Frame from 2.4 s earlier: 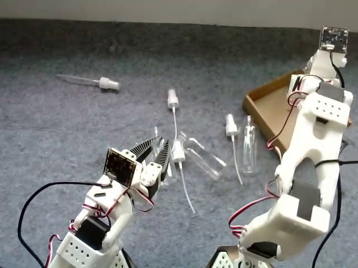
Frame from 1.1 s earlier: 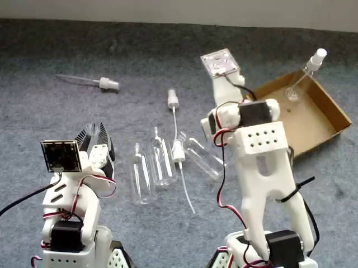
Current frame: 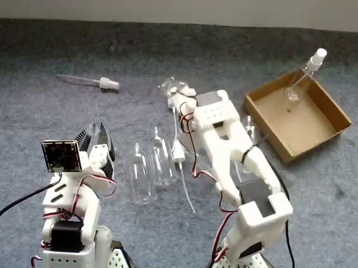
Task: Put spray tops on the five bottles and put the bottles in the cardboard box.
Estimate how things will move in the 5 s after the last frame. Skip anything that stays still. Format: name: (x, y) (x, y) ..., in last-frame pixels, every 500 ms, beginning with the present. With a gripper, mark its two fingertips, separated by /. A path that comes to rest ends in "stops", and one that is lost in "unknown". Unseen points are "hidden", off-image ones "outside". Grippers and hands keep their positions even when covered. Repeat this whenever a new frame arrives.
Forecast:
clear plastic bottle: (204, 157) (202, 161) (210, 153) (210, 152) (207, 153) (205, 154) (206, 153) (206, 153) (208, 143) (217, 127) (225, 136)
left gripper: (92, 123)/(101, 122) (93, 123)/(102, 123) (94, 123)/(104, 123) (95, 123)/(104, 123) (95, 123)/(104, 123) (95, 123)/(104, 123) (97, 124)/(107, 124) (100, 125)/(109, 125) stops
right gripper: (186, 149)/(208, 140) (186, 149)/(204, 142) (198, 140)/(214, 134) (199, 139)/(215, 134) (196, 141)/(212, 136) (192, 143)/(209, 138) (194, 145)/(211, 141) (196, 148)/(214, 143) (198, 138)/(216, 134) (206, 120)/(226, 116) (215, 122)/(238, 117)

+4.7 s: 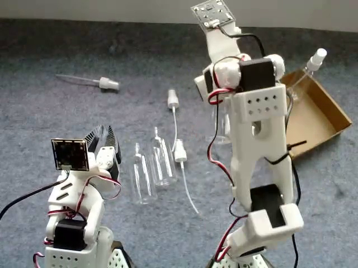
clear plastic bottle: (222, 119) (227, 147) (232, 156) (231, 154) stops
left gripper: (101, 125)/(110, 125) (102, 125)/(111, 126) (117, 131)/(126, 133) (111, 132)/(121, 135) (109, 133)/(120, 136) (107, 119)/(118, 123) (99, 95)/(110, 102) (99, 82)/(107, 92) (101, 80)/(107, 91) (103, 81)/(106, 89) (107, 78)/(109, 85)
right gripper: (211, 112)/(232, 107) (217, 130)/(242, 124) (220, 128)/(246, 124) (219, 136)/(246, 133) (218, 141)/(246, 138) stops

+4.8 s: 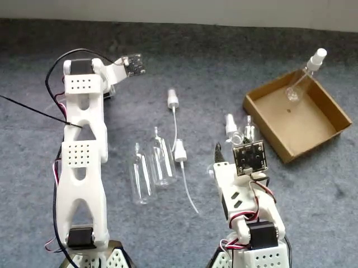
clear plastic bottle: (230, 155) (226, 151) (218, 143) (211, 139) (210, 143) (210, 147) (210, 147) (210, 147) (206, 149) (194, 153) (194, 153)
white spray top with tube: (92, 82) hidden hidden hidden (179, 93) (182, 89) (169, 80) (154, 76) (152, 80) (161, 102) (180, 100)
left gripper: (105, 81)/(106, 89) (114, 71)/(118, 78) (131, 62)/(137, 68) (149, 68)/(156, 74) (175, 63)/(187, 72) (195, 51)/(211, 61) (170, 36)/(190, 42) (143, 31)/(165, 34) (143, 39)/(163, 42) (155, 74)/(172, 80) (168, 77)/(189, 84)
right gripper: (218, 142)/(246, 140) (214, 138)/(241, 133) (207, 130)/(234, 123) (199, 128)/(225, 116) (196, 134)/(220, 120) (196, 138)/(219, 124) (196, 139)/(219, 125) (196, 139)/(219, 125) (192, 140)/(215, 125) (179, 146)/(201, 130) (179, 146)/(201, 130)

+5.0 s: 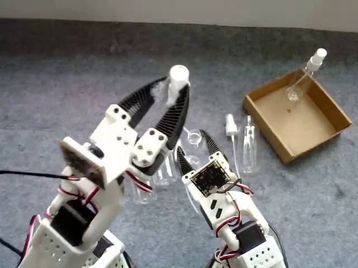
clear plastic bottle: (194, 153) (194, 153) (194, 153) (194, 153) (194, 154) (194, 155) (198, 153) (216, 144) (247, 134) (272, 130) (292, 123)
white spray top with tube: (180, 100) (184, 109) (189, 118) (193, 127) (194, 130) (195, 134) (199, 134) (218, 127) (249, 120) (275, 119) (297, 112)
left gripper: (168, 77)/(189, 84) (175, 86)/(193, 93) (181, 95)/(198, 102) (188, 104)/(203, 111) (189, 111)/(201, 115) (190, 116)/(199, 119) (190, 117)/(199, 120) (186, 119)/(194, 123) (166, 127)/(173, 131) (155, 131)/(162, 134) (153, 132)/(161, 135)
right gripper: (179, 146)/(201, 130) (179, 146)/(201, 130) (179, 146)/(201, 130) (179, 146)/(201, 130) (179, 146)/(201, 130) (180, 146)/(202, 130) (185, 144)/(207, 130) (202, 136)/(227, 125) (231, 121)/(261, 113) (259, 115)/(290, 111) (280, 108)/(312, 107)

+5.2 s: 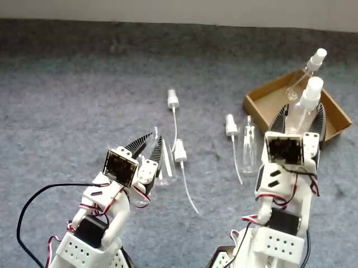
clear plastic bottle: (300, 118) (294, 105) (302, 93) (300, 84) (295, 82) (291, 79) (287, 81) (282, 83) (284, 94) stops
white spray top with tube: (305, 107) (299, 95) (308, 82) (305, 72) (300, 69) (296, 67) (292, 69) (288, 71) (290, 82) (291, 80) (289, 79)
left gripper: (153, 132)/(161, 135) (153, 132)/(161, 135) (153, 132)/(161, 135) (150, 133)/(159, 136) (149, 132)/(157, 135) (148, 132)/(157, 135) (148, 132)/(157, 135) (148, 132)/(157, 135) (145, 131)/(154, 133) (145, 131)/(154, 133) (138, 129)/(147, 131)
right gripper: (288, 104)/(321, 103) (283, 95)/(313, 94) (289, 80)/(317, 82) (286, 73)/(314, 75) (283, 69)/(311, 72) (279, 66)/(307, 69) (276, 68)/(304, 70) (270, 71)/(299, 73) (265, 93)/(299, 90) (267, 94)/(301, 93) (259, 104)/(292, 103)

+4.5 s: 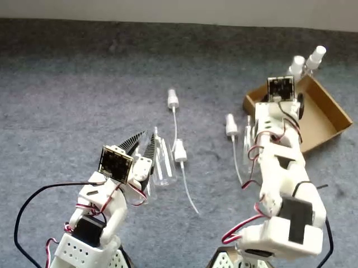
white spray top with tube: (233, 145) (233, 145) (233, 145) (233, 145) (233, 146) (230, 145) (228, 145) (225, 145) (222, 145) stops
left gripper: (145, 131)/(154, 133) (138, 129)/(147, 131) (131, 127)/(139, 128) (124, 125)/(132, 126) stops
right gripper: (267, 94)/(301, 93) (259, 104)/(292, 103) (251, 114)/(283, 113) (243, 124)/(275, 123) (236, 136)/(265, 135) (234, 137)/(262, 137) (232, 136)/(258, 136) (229, 136)/(255, 135) (225, 136)/(251, 135) (224, 138)/(248, 137) (224, 138)/(246, 137)

